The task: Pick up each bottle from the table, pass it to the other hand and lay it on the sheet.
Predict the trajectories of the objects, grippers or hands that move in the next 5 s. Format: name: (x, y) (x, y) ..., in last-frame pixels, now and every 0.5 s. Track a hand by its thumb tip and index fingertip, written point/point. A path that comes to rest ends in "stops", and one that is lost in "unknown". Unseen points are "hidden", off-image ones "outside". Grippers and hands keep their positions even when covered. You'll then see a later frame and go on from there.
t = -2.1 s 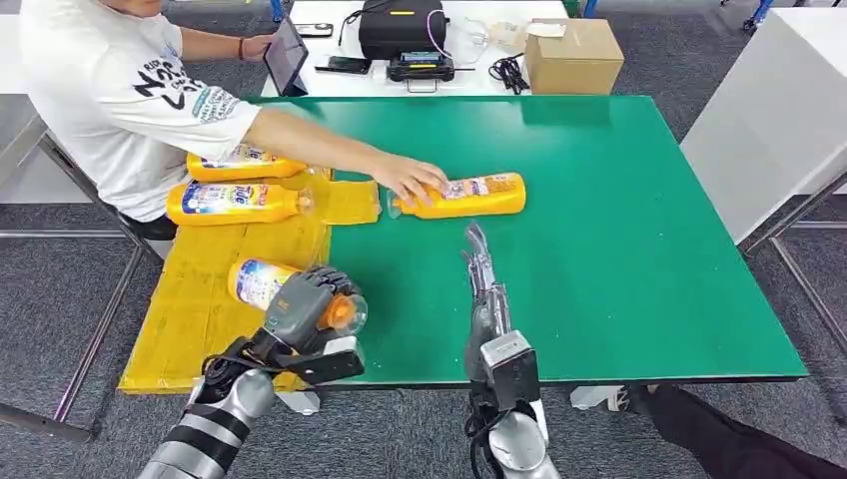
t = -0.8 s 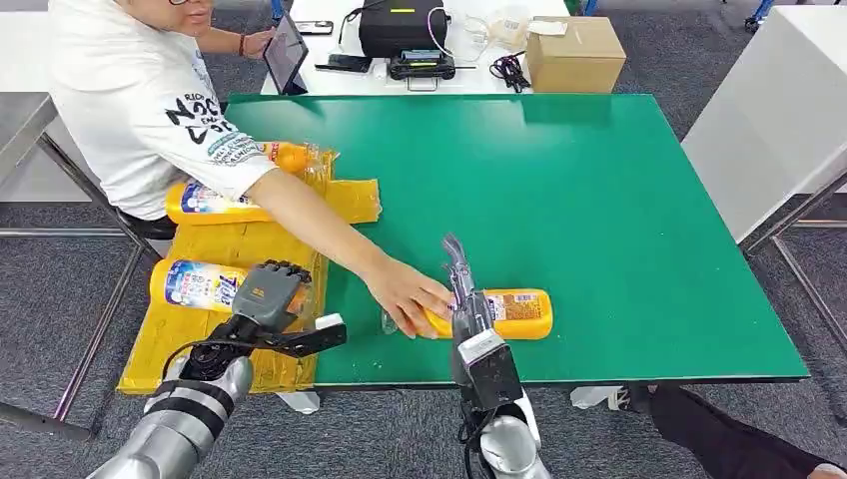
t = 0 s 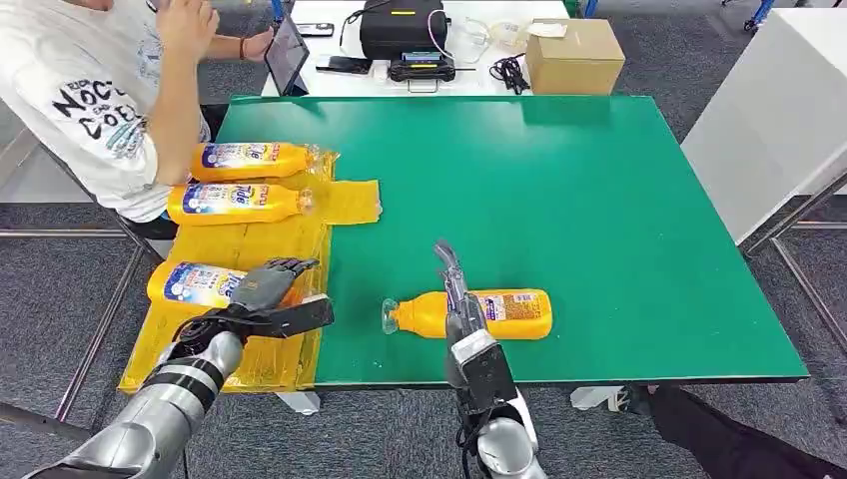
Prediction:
orange detergent bottle: (228, 290) (228, 291) (230, 294) (233, 283) (232, 241) stops
orange detergent bottle: (470, 314) (470, 314) (470, 314) (470, 314) (470, 313) (470, 310) (470, 307) (470, 306) (467, 296) (458, 288) (473, 254)
left robot hand: (315, 302)/(316, 262) (316, 319)/(318, 254) (266, 276)/(273, 231) (246, 247)/(188, 195) (291, 270)/(220, 201) (305, 275)/(240, 207) (319, 281)/(259, 212) (333, 282)/(279, 213) (339, 281)/(286, 212) (347, 283)/(295, 214) (325, 288)/(269, 224)
right robot hand: (450, 319)/(441, 242) (445, 315)/(437, 243) (426, 313)/(426, 251) (401, 309)/(424, 259) (447, 324)/(468, 256) (474, 331)/(486, 262) (501, 338)/(504, 268) (523, 345)/(516, 273) (510, 341)/(503, 270) (496, 337)/(488, 275) (506, 326)/(512, 253)
human hand (person's right) on the left: (161, 8)/(172, 0) (153, 45)/(173, 33) (177, 236)/(167, 262) (175, 252)/(166, 291) (191, 202)/(193, 225) (224, 156)/(229, 162) (258, 110)/(265, 99) (277, 87)/(282, 77) (273, 94)/(281, 81) (266, 99)/(273, 86) (273, 91)/(279, 78)

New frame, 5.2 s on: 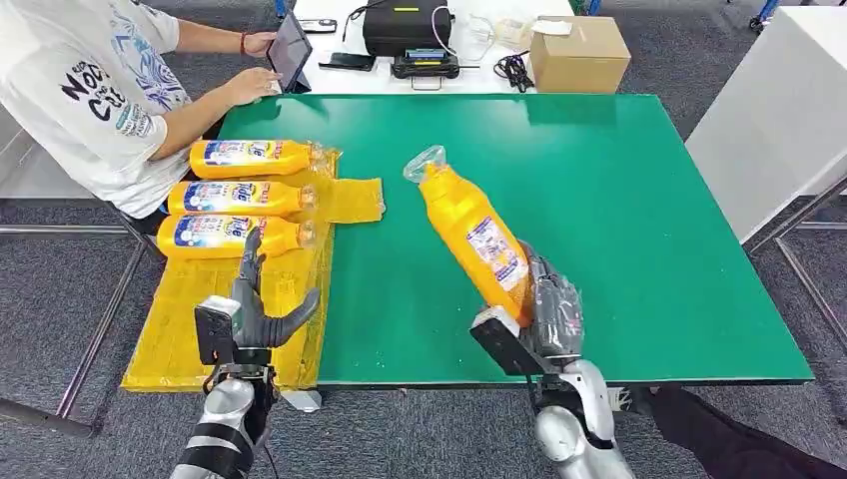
orange detergent bottle: (479, 241) (507, 251) (434, 282) (360, 313) (330, 327) (326, 321) (313, 300) (269, 264) (238, 279) (236, 287) (242, 288)
left robot hand: (316, 290)/(258, 228) (328, 303)/(298, 241) (339, 321)/(318, 250) (350, 338)/(339, 260) (354, 345)/(344, 279) (353, 335)/(337, 281) (338, 316)/(323, 259) (278, 300)/(290, 232) (265, 305)/(274, 254) (265, 307)/(269, 261) (291, 300)/(279, 242)
right robot hand: (510, 322)/(521, 245) (510, 318)/(556, 253) (453, 347)/(480, 278) (397, 377)/(404, 303) (371, 390)/(369, 316) (370, 396)/(371, 312) (381, 391)/(379, 295) (428, 344)/(406, 243) (476, 319)/(467, 208) (488, 327)/(482, 208) (480, 336)/(470, 214)

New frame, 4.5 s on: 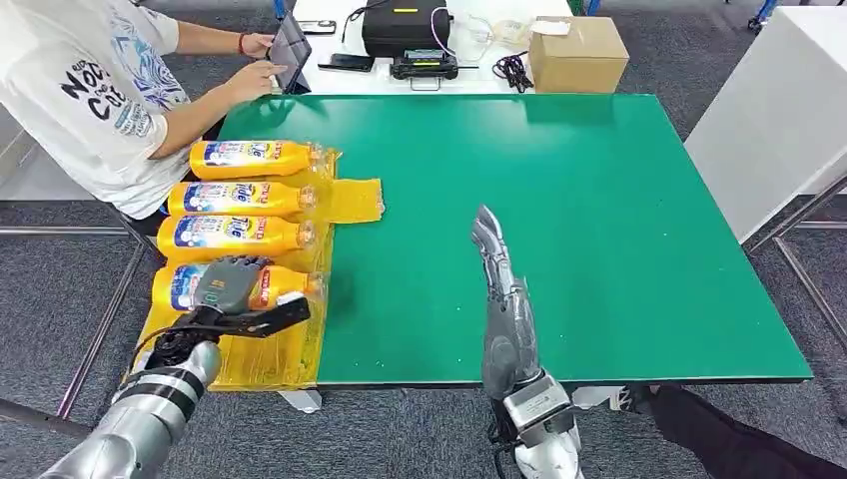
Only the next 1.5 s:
left robot hand: (265, 307)/(269, 261) (291, 300)/(279, 242) (283, 301)/(273, 240) (228, 294)/(255, 234)
right robot hand: (488, 327)/(482, 208) (480, 336)/(470, 214) (474, 330)/(459, 218) (467, 327)/(453, 222)

